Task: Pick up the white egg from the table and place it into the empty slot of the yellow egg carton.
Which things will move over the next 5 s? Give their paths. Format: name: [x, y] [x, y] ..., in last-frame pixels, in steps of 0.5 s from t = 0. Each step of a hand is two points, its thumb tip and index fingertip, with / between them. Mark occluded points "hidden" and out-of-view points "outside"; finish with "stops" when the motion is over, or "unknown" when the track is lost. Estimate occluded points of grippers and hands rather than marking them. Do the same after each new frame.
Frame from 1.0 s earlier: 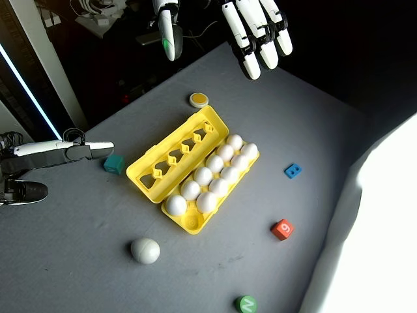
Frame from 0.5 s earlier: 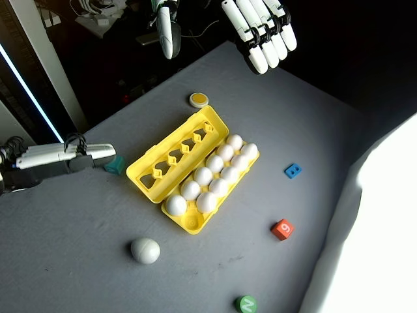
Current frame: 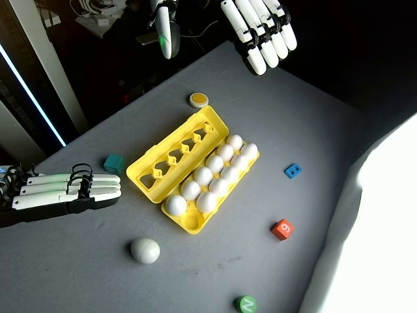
white egg: [145, 251] hidden hidden [145, 251] [145, 251] [146, 251] [148, 250] [150, 249] [154, 247] [158, 245] [160, 246]
left robot hand: [57, 190]/[119, 181] [83, 198]/[127, 225] [96, 200]/[138, 242] [102, 219]/[145, 269] [118, 225]/[160, 273] [133, 228]/[172, 272] [141, 230]/[177, 271] [143, 232]/[177, 270] [145, 234]/[172, 266] [149, 236]/[168, 259] [152, 237]/[170, 256]

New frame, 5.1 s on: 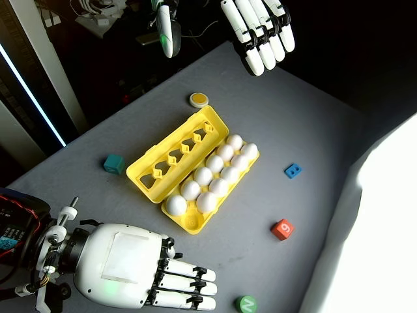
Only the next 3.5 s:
white egg: [161, 246] [171, 242] hidden hidden hidden hidden hidden [193, 218]
left robot hand: [152, 237]/[170, 255] [163, 233]/[182, 251] [179, 210]/[196, 224] [184, 209]/[204, 224] [180, 200]/[215, 219] [169, 191]/[219, 215] [141, 188]/[188, 212] [116, 183]/[154, 207]

